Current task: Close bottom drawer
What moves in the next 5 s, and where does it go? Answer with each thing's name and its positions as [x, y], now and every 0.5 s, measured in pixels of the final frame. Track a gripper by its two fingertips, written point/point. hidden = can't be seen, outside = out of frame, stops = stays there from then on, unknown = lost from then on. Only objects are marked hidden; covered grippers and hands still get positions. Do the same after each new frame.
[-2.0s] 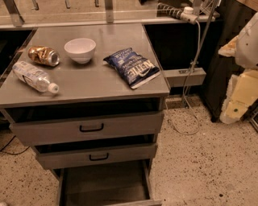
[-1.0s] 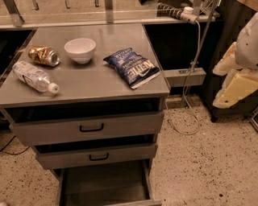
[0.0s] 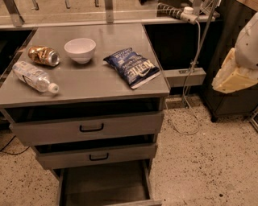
robot gripper with yellow fingers: [212, 85]/[214, 89] [209, 95]/[210, 100] [198, 124]/[200, 129] [187, 154]/[189, 158] [184, 167]/[186, 171] [179, 181]/[181, 184] [169, 195]/[171, 198] [164, 203]/[166, 204] [160, 204]/[162, 204] [157, 204]/[159, 204] outside

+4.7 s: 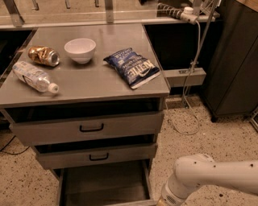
gray drawer with black handle: [106, 189] [106, 189] [106, 189] [106, 189] [106, 189] [105, 189] [105, 188] [105, 187] [105, 185] [104, 184] [104, 182]
robot gripper with yellow fingers: [156, 204]/[158, 204] outside outside outside outside outside outside [148, 204]/[150, 204] [146, 201]/[149, 204] [145, 197]/[147, 200] [143, 192]/[145, 196]

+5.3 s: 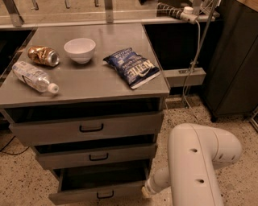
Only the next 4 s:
gray drawer with black handle: [104, 181] [103, 180] [103, 178] [103, 176] [102, 174] stops
robot gripper with yellow fingers: [142, 189]/[144, 194] [139, 185]/[141, 189] [136, 181]/[138, 185] [133, 177]/[135, 180] [131, 172]/[132, 175] [128, 170]/[130, 173] [128, 170]/[130, 173] [134, 175]/[137, 178] [150, 187]/[152, 191]

